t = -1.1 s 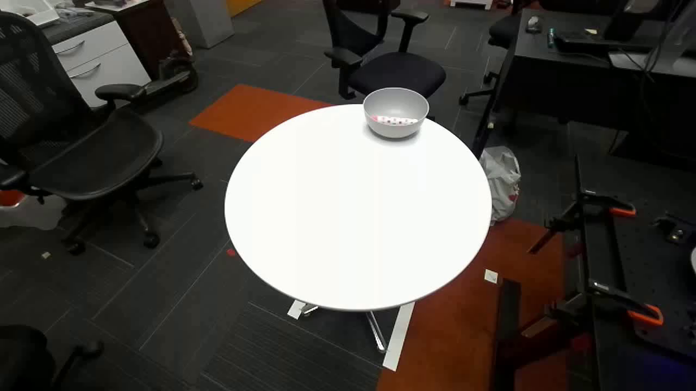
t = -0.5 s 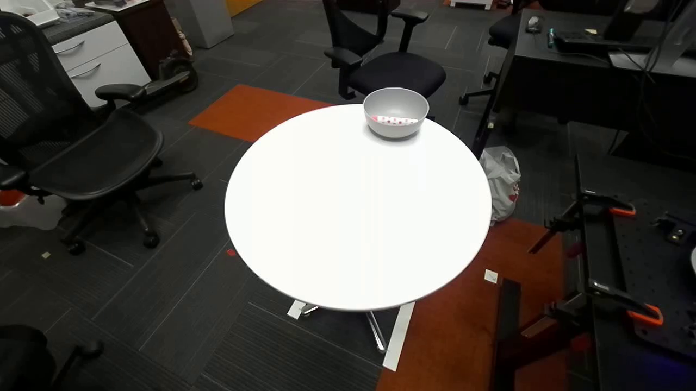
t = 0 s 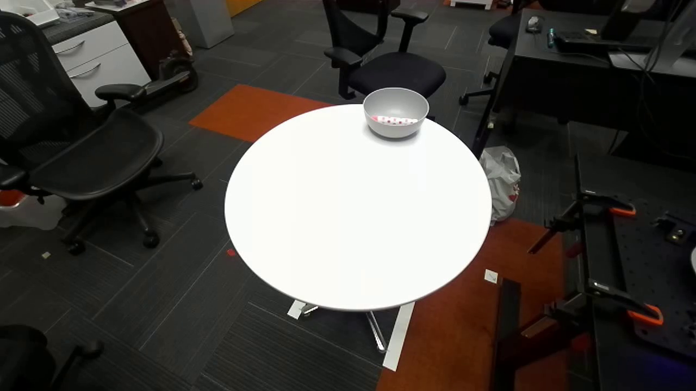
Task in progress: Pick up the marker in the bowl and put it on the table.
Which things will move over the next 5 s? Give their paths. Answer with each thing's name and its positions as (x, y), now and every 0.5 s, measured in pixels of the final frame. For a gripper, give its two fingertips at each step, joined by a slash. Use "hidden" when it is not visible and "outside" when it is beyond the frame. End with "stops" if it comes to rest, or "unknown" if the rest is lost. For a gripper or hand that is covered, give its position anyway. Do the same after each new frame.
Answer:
gripper: (601, 4)/(610, 34) outside/(558, 11) (476, 3)/(490, 24) (432, 33)/(438, 56) (432, 31)/(438, 54) (427, 40)/(432, 65) (424, 63)/(428, 87) (410, 70)/(412, 94) (401, 80)/(402, 103) (394, 89)/(394, 110) (393, 101)/(394, 122)

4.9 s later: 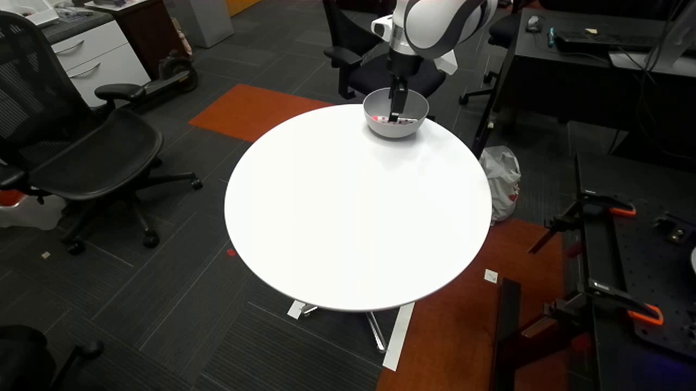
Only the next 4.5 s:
white marker with red cap: (394, 119) (394, 119) (394, 119) (394, 115) (387, 87) (377, 84) (366, 138) (364, 159) (364, 175) (364, 190)
gripper: (392, 98)/(394, 119) (392, 105)/(393, 126) (391, 115)/(392, 128) (391, 121)/(392, 125) (387, 81)/(386, 85) (369, 84)/(370, 90) (357, 143)/(359, 149) (362, 168)/(364, 175) (360, 178)/(362, 186) (351, 165)/(359, 190)

